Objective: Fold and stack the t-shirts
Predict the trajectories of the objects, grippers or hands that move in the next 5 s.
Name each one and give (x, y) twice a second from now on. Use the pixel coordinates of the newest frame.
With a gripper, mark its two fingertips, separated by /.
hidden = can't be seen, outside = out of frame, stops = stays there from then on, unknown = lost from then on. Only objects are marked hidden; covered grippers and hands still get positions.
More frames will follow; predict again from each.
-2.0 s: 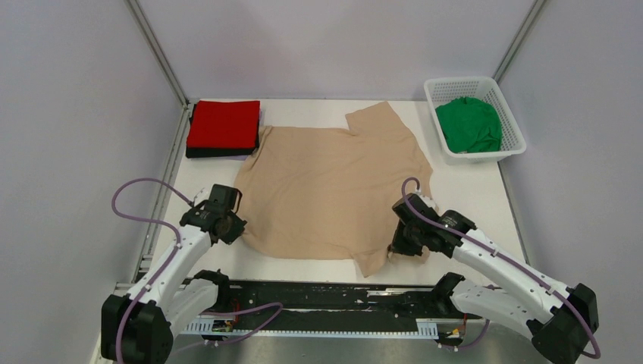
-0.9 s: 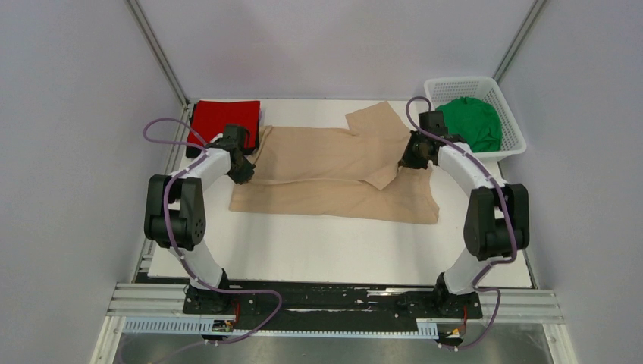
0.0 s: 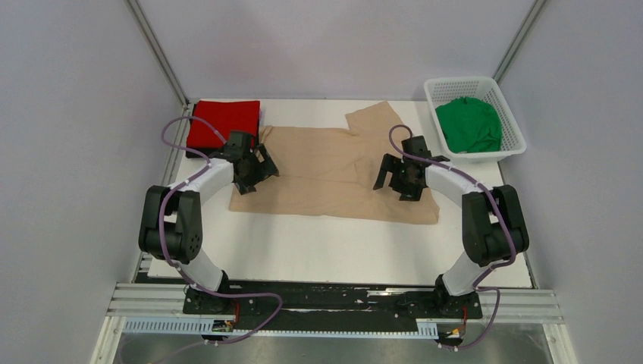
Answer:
beige t-shirt: (339, 170) (343, 178) (340, 210) (340, 214) (340, 214) (340, 214) (340, 214) (340, 214) (340, 214) (340, 215) (340, 208)
robot's left gripper: (255, 188)/(277, 174) (261, 209)/(284, 197) (255, 244)/(278, 231) (246, 214)/(270, 199) (239, 173)/(259, 161) (239, 175)/(251, 168) (244, 172)/(244, 172) (246, 172)/(246, 172) (247, 172)/(247, 172) (247, 169)/(247, 169) (247, 158)/(247, 158)
robot's right gripper: (376, 187)/(401, 197) (385, 208)/(409, 221) (389, 233)/(413, 253) (393, 213)/(418, 230) (390, 191)/(416, 205) (391, 197)/(417, 210) (390, 178)/(416, 190) (377, 130)/(400, 136) (377, 132)/(391, 133) (388, 140)/(390, 140) (394, 124)/(395, 124)

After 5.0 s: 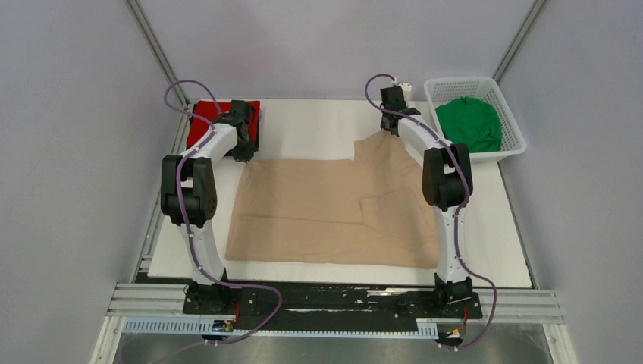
beige t-shirt: (340, 208) (341, 207) (339, 209) (339, 215) (338, 221) stops
robot's left gripper: (247, 160)/(247, 160) (251, 167)/(251, 167) (247, 170)/(247, 170) (247, 172)/(247, 172) (258, 188)/(258, 188) (252, 193)/(252, 193) (248, 199)/(248, 199) (239, 207)/(252, 208) (218, 188)/(249, 180) (258, 193)/(286, 186) (262, 206)/(287, 197)
robot's right gripper: (394, 126)/(395, 126) (396, 135)/(397, 135) (405, 152)/(406, 153) (407, 171)/(408, 171) (411, 199)/(412, 199) (412, 215)/(413, 216) (416, 226)/(417, 226) (416, 233)/(421, 236) (396, 211)/(425, 224) (375, 207)/(401, 214) (358, 231)/(384, 232)

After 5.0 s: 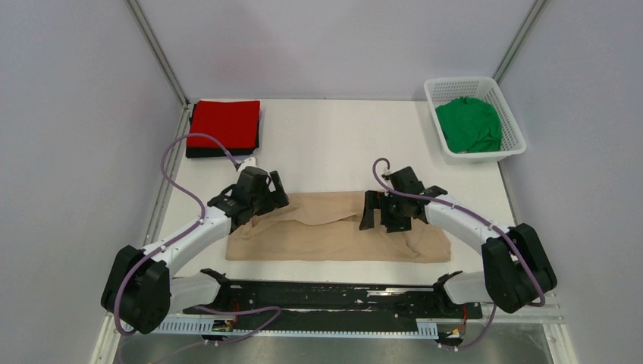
beige t-shirt: (338, 226) (338, 226) (338, 226) (338, 226) (338, 226) (338, 224) (329, 211) (347, 205) (348, 204) (347, 202) (345, 195)
robot's left gripper: (262, 206)/(287, 197) (261, 208)/(286, 199) (262, 208)/(286, 199) (262, 207)/(287, 199) (278, 198)/(302, 194) (293, 217)/(315, 216) (314, 232)/(335, 232) (345, 231)/(366, 232) (323, 215)/(347, 220) (316, 170)/(341, 169) (322, 148)/(343, 142)
robot's right gripper: (360, 228)/(386, 230) (380, 208)/(407, 215) (369, 216)/(393, 222) (341, 262)/(362, 255) (362, 229)/(387, 236) (379, 219)/(399, 239) (352, 151)/(369, 167) (340, 124)/(356, 136) (360, 126)/(383, 133) (355, 210)/(381, 214) (351, 211)/(377, 216)

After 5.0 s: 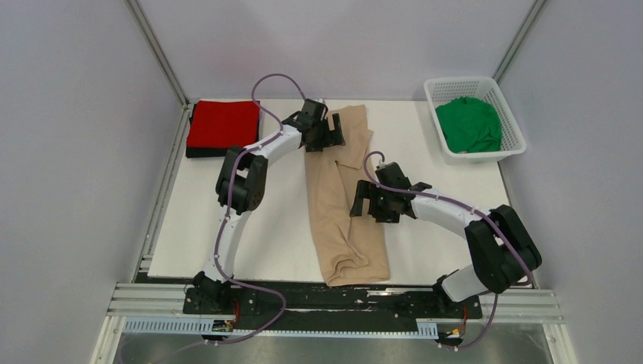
robot's left gripper: (322, 149)/(344, 144) (322, 143)/(342, 134) (322, 143)/(342, 134) (322, 143)/(342, 134) (322, 143)/(341, 134) (321, 143)/(341, 134) (321, 143)/(341, 135) (315, 149)/(337, 145) (307, 203)/(334, 206) (306, 261)/(334, 263) (311, 269)/(334, 272)
robot's right gripper: (352, 214)/(378, 219) (344, 200)/(370, 201) (337, 236)/(358, 230) (350, 241)/(359, 239) (356, 255)/(358, 255) (340, 258)/(341, 258) (354, 278)/(360, 280) (349, 245)/(375, 248) (377, 232)/(403, 246) (378, 246)/(402, 258) (375, 250)/(397, 261)

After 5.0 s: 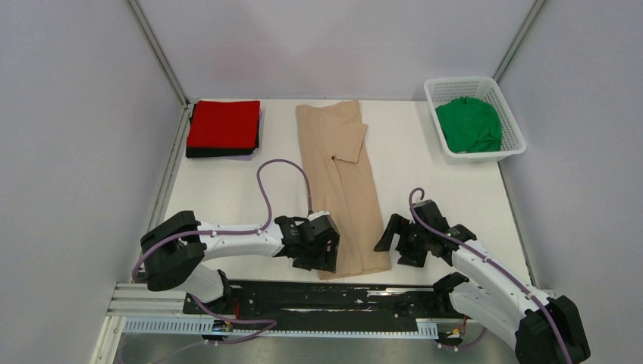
beige t-shirt: (343, 190) (343, 190) (343, 190) (338, 187) (336, 173) (336, 162) stops
robot's left gripper: (312, 268)/(335, 271) (315, 274)/(326, 275) (321, 275)/(321, 275) (312, 277)/(312, 277) (312, 237)/(312, 237) (306, 193)/(306, 193) (306, 177)/(306, 177) (293, 168)/(316, 162) (296, 166)/(319, 160) (315, 162)/(337, 157) (305, 156)/(328, 151)
robot's right gripper: (375, 249)/(397, 261) (377, 258)/(391, 265) (381, 266)/(382, 266) (374, 266)/(375, 266) (366, 229)/(366, 230) (362, 184)/(362, 185) (362, 168)/(362, 168) (353, 152)/(366, 160) (356, 160)/(378, 172) (362, 174)/(384, 184) (367, 176)/(390, 186)

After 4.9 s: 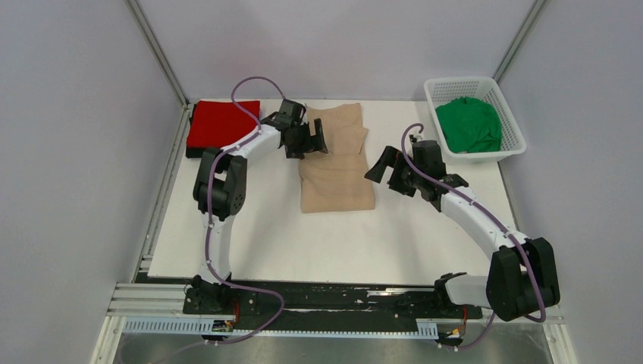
beige t-shirt: (335, 158) (335, 158) (335, 158) (335, 158) (335, 157) (340, 172) (340, 188) (340, 179) (342, 172) (343, 167) (341, 163)
robot's left gripper: (306, 157)/(328, 151) (291, 168)/(315, 165) (296, 213)/(315, 208) (307, 211)/(313, 210) (312, 209)/(312, 209) (310, 217)/(310, 217) (300, 248)/(300, 248) (301, 209)/(301, 209) (306, 163)/(306, 163) (309, 142)/(309, 142) (293, 144)/(313, 139)
robot's right gripper: (367, 175)/(389, 185) (370, 189)/(393, 200) (370, 198)/(390, 209) (369, 202)/(384, 210) (366, 199)/(373, 204) (367, 217)/(368, 217) (365, 249)/(366, 250) (369, 206)/(369, 206) (378, 170)/(379, 171) (377, 148)/(378, 149) (370, 137)/(387, 149)

